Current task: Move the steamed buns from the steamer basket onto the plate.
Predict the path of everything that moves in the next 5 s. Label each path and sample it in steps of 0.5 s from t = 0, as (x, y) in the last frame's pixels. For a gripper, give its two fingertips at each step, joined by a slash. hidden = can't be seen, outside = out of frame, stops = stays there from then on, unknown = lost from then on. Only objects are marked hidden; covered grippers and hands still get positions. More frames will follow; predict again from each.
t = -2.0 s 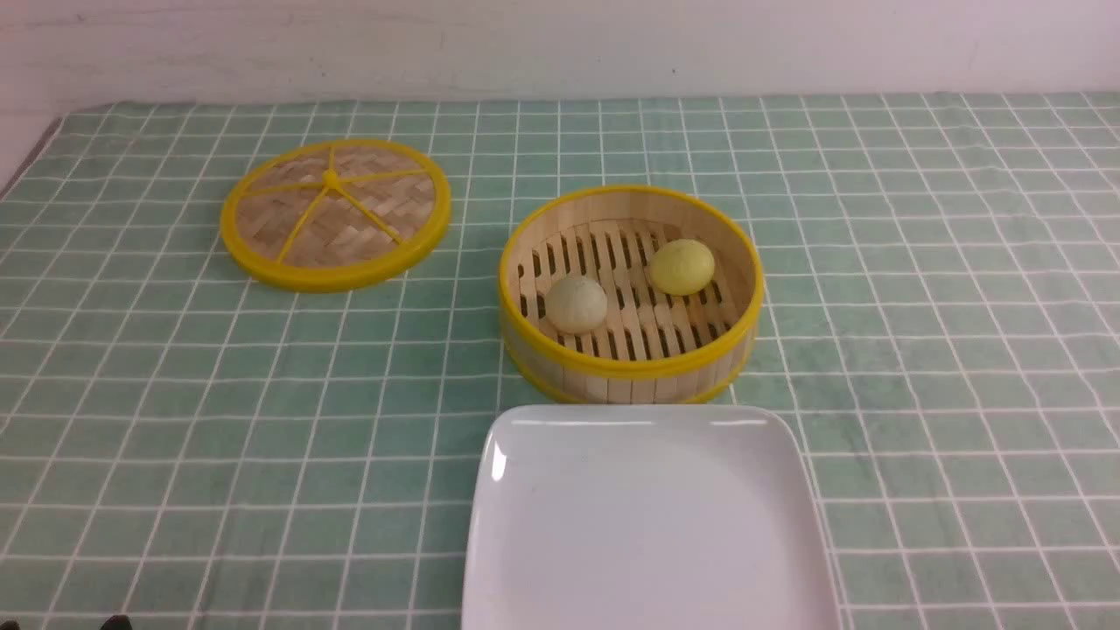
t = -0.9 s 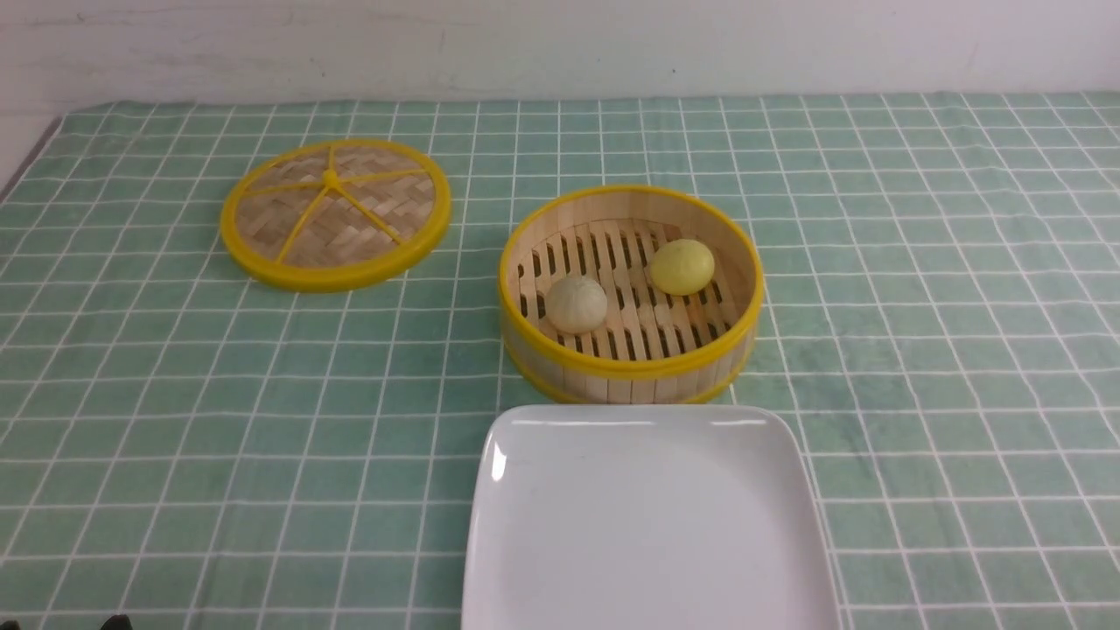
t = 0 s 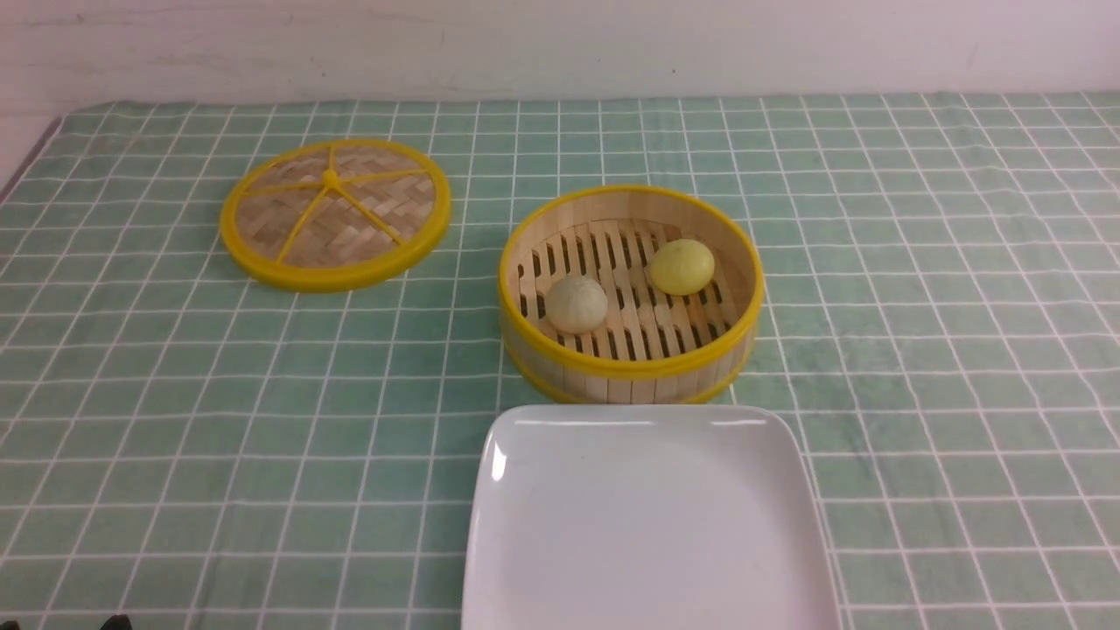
robot's left gripper: outside outside outside (33, 556)/(73, 515) (3, 538)/(20, 491) (69, 506)/(123, 493) (94, 408)/(176, 416) (135, 231)/(221, 237) (219, 210)/(295, 226) stops
robot's right gripper: outside outside outside outside outside outside outside (1046, 148)/(1068, 134) (866, 127)/(882, 110) (720, 238)/(734, 222) (681, 273)/(705, 236)

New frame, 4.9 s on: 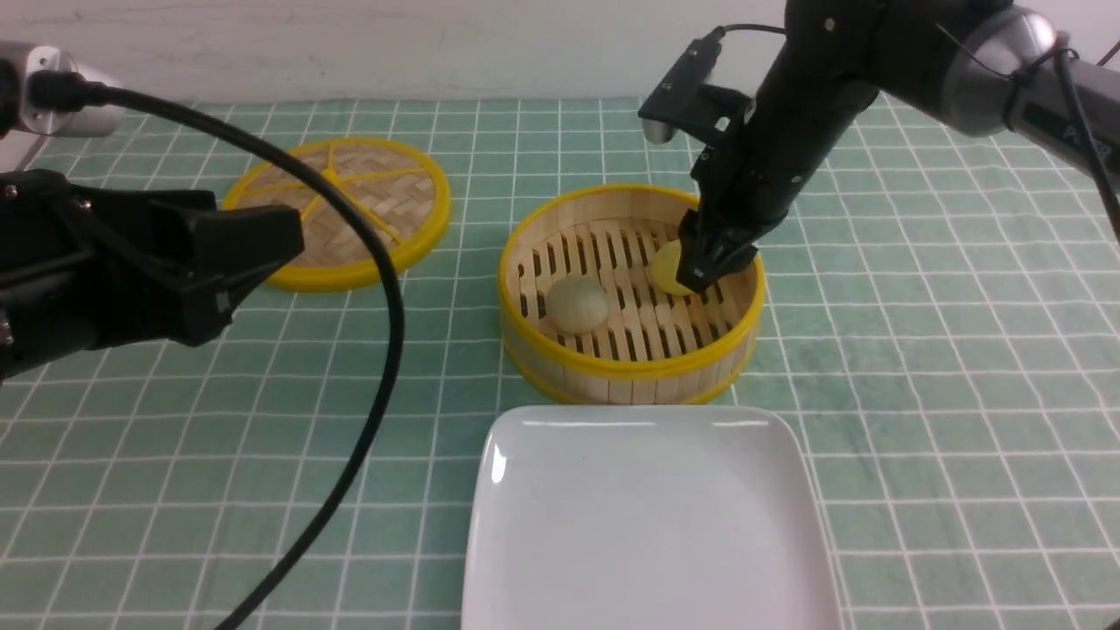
yellow steamed bun: (683, 266) (683, 266) (681, 270) (714, 146) (732, 149) (736, 241) (736, 342) (735, 443) (736, 488) (737, 495) (737, 497)
robot's left gripper: (217, 208)/(294, 227) (227, 215)/(302, 234) (233, 220)/(307, 240) (239, 224)/(312, 244) (241, 214)/(313, 230) (242, 208)/(314, 223) (250, 217)/(320, 229) (254, 221)/(323, 232) (260, 224)/(329, 236) (262, 221)/(331, 236) (325, 194)/(382, 210)
robot's right gripper: (686, 283)/(704, 253) (678, 274)/(703, 235) (675, 282)/(695, 250) (692, 179)/(693, 177) (763, 91)/(765, 89) (784, 352)/(785, 350) (746, 474)/(747, 472) (729, 482)/(733, 476) (694, 370)/(739, 313) outside outside

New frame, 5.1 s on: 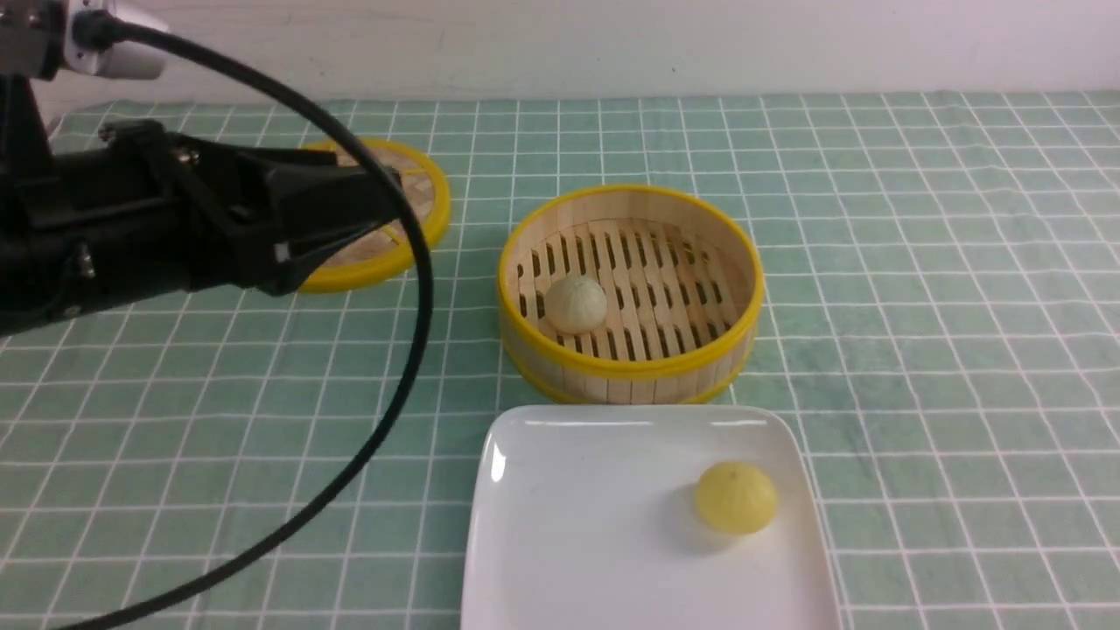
white steamed bun: (576, 303) (576, 303) (576, 303) (576, 303) (576, 303) (576, 303) (576, 305) (576, 296) (552, 200) (520, 357) (558, 462)
robot's left gripper: (347, 171)/(403, 191) (502, 55)/(572, 74) (487, 160)/(548, 182) (512, 220)/(565, 242) (542, 251)/(591, 273) (564, 260)/(609, 285) (558, 276)/(600, 299) (583, 292)/(585, 293) (564, 164)/(567, 165) (521, 359)/(524, 361) (564, 454)/(567, 456)

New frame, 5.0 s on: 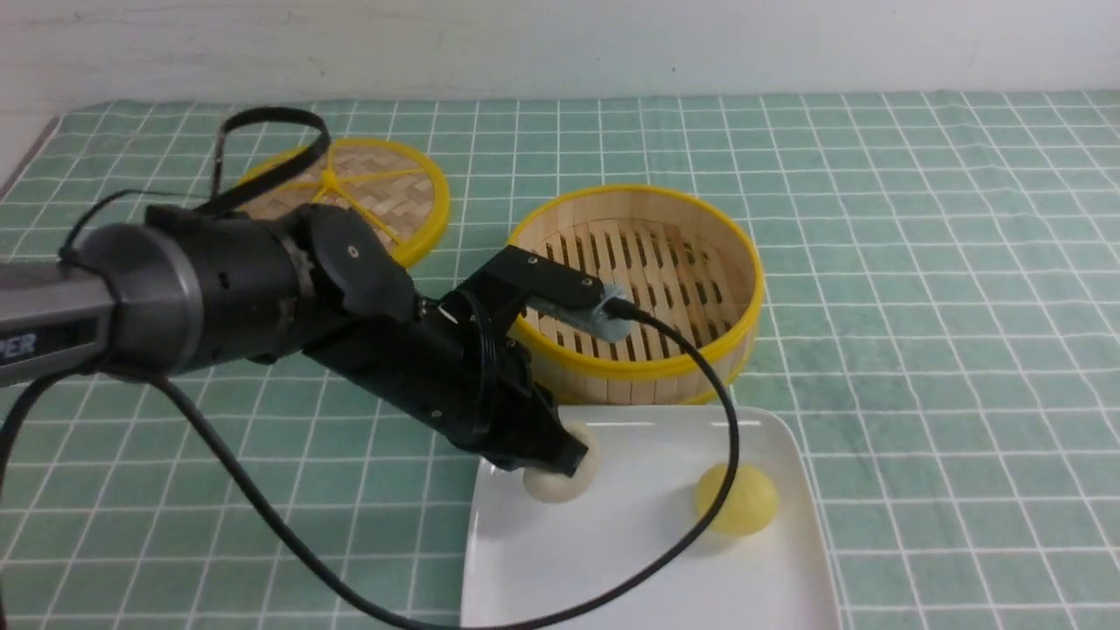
white steamed bun: (558, 462) (591, 450) (568, 485) stops
robot's left gripper: (564, 454)/(567, 456) (569, 420)/(610, 442) (549, 378)/(603, 408) (337, 22)/(421, 68) outside outside outside outside outside outside outside

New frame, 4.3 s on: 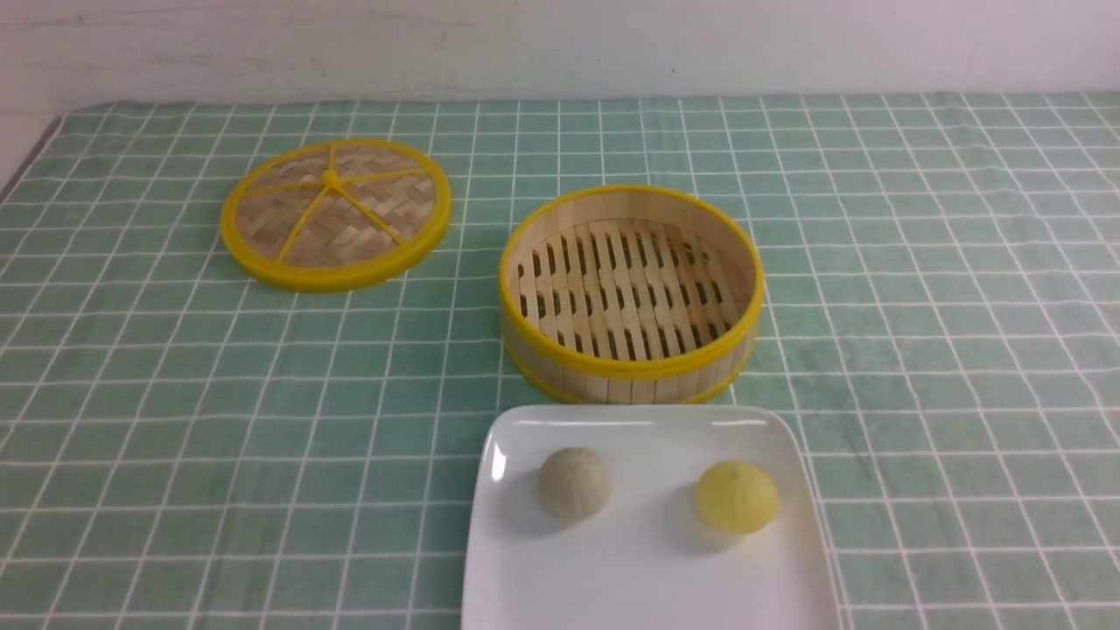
robot's left gripper: outside outside outside outside outside outside outside outside outside (27, 562)/(78, 567) outside

